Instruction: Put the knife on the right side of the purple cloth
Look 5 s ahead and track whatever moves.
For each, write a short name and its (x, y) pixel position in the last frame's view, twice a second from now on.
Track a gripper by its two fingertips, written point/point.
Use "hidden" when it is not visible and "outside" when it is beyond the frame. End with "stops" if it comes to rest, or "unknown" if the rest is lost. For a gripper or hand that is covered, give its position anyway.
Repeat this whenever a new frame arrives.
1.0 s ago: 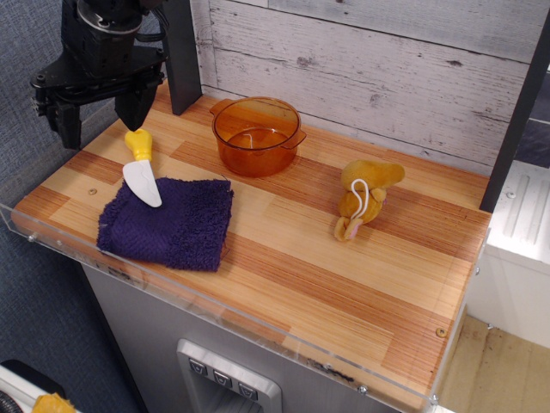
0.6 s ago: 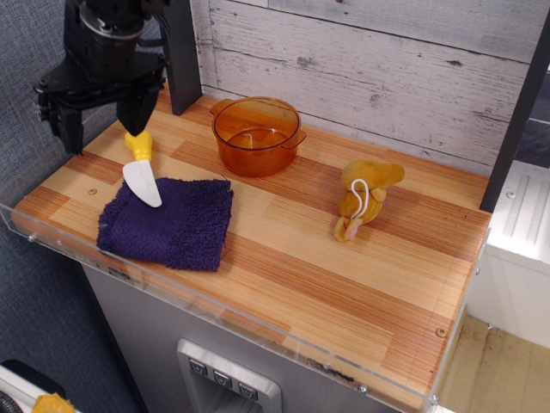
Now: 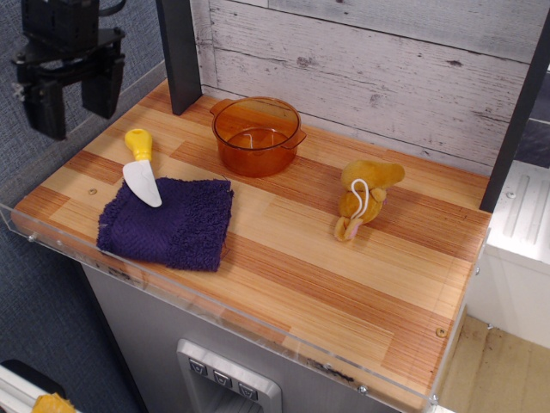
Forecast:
toy knife with yellow handle and white blade: (142, 169) (142, 169) (142, 169) (142, 169) (141, 169) (140, 169) (139, 169) (141, 169) (138, 158) (129, 92) (146, 87)
black robot gripper: (58, 139)/(107, 117) (50, 146)/(99, 123) (28, 144)/(71, 104) (65, 154)/(114, 123) (90, 163)/(143, 139) (97, 172)/(150, 152) (104, 180)/(156, 164) (115, 180)/(146, 171) (115, 169)/(143, 161) (103, 104)/(134, 95) (120, 99)/(153, 89)

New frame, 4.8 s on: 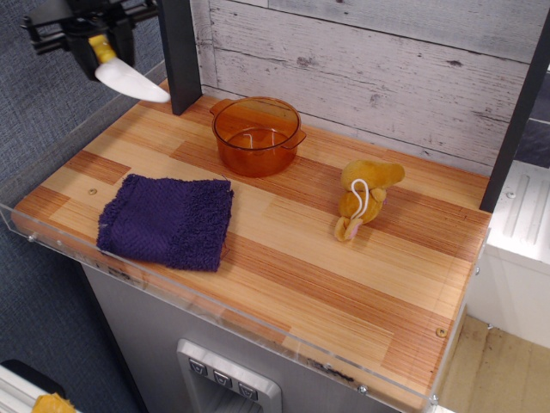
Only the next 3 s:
toy knife with yellow handle and white blade: (121, 65) (183, 120) (246, 175) (284, 222) (310, 256) (316, 267) (314, 290)
black robot gripper: (95, 79)/(127, 69) (157, 128)/(191, 120) (218, 176)/(255, 171) (257, 218)/(294, 216) (283, 250)/(318, 251) (287, 263)/(324, 263) (266, 264)/(325, 264)

